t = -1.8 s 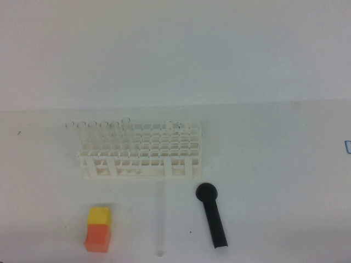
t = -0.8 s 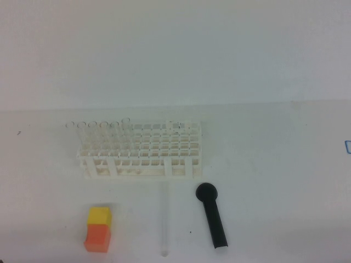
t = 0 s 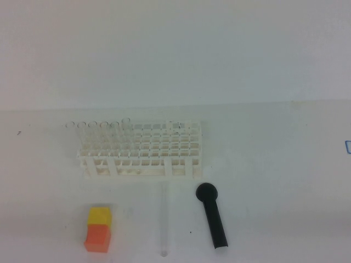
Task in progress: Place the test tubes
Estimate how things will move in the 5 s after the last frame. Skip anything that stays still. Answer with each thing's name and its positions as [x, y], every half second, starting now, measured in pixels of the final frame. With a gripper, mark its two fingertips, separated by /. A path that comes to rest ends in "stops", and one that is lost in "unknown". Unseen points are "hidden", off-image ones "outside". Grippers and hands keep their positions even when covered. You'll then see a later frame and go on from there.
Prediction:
clear glass test tube: [165, 219] [163, 219] [163, 219] [163, 219] [163, 219] [163, 219] [163, 219] [165, 219] [166, 203] [141, 155] [100, 93]
left gripper: outside outside outside [119, 182]/[119, 193] [174, 213]/[161, 223] [172, 231]/[144, 231] [173, 248]/[145, 245] [167, 251]/[149, 250] [161, 238]/[151, 238] [139, 199]/[138, 200] [103, 146]/[117, 151]

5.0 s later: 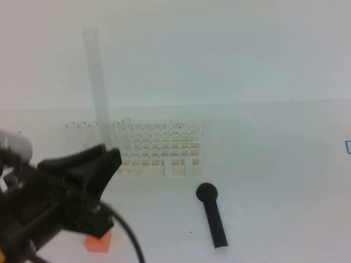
clear glass test tube: [100, 93] [111, 122] [119, 121] [120, 121] [121, 121] [127, 113] [146, 92] [161, 91] [163, 100] [170, 92] [182, 89]
left gripper: [103, 146]/[117, 151] [116, 167]/[131, 176] [123, 165]/[137, 174] [123, 165]/[138, 175] [123, 165]/[138, 175] [109, 162]/[132, 176] [72, 200]/[86, 209] [33, 238]/[41, 243] [22, 247]/[30, 252] [22, 247]/[30, 252] [8, 242]/[12, 248]
right gripper: outside [286, 169]/[295, 134] [146, 120]/[165, 87] [108, 103]/[122, 79] [92, 92]/[99, 76] [99, 81]/[107, 66] [120, 58]/[129, 45] [136, 60]/[147, 48] [139, 69]/[150, 58] [148, 62]/[159, 50] [166, 54]/[181, 45]

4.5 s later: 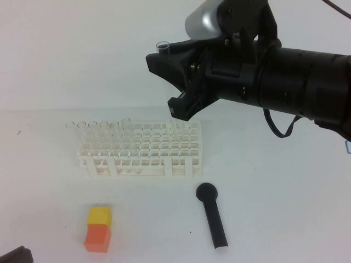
clear glass test tube: [170, 92] [182, 89] [167, 97] [134, 116] [136, 123] [137, 126] [138, 129] [140, 133] [142, 139] [143, 144] [143, 145]
left gripper: [22, 247]/[30, 252] [8, 242]/[12, 248] [0, 239]/[2, 247] outside outside outside outside outside outside outside outside
right gripper: [148, 62]/[159, 50] [166, 54]/[181, 45] [154, 63]/[169, 57] [120, 88]/[132, 83] [121, 96]/[133, 90] [122, 99]/[134, 94] [123, 103]/[135, 97] [127, 107]/[138, 102] [130, 115]/[141, 110] [131, 121]/[142, 116] [132, 122]/[143, 117]

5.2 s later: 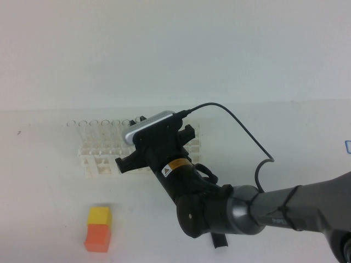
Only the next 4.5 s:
right gripper: [132, 122]/[143, 117] [133, 104]/[146, 98] [134, 53]/[146, 47] outside outside outside outside outside outside outside

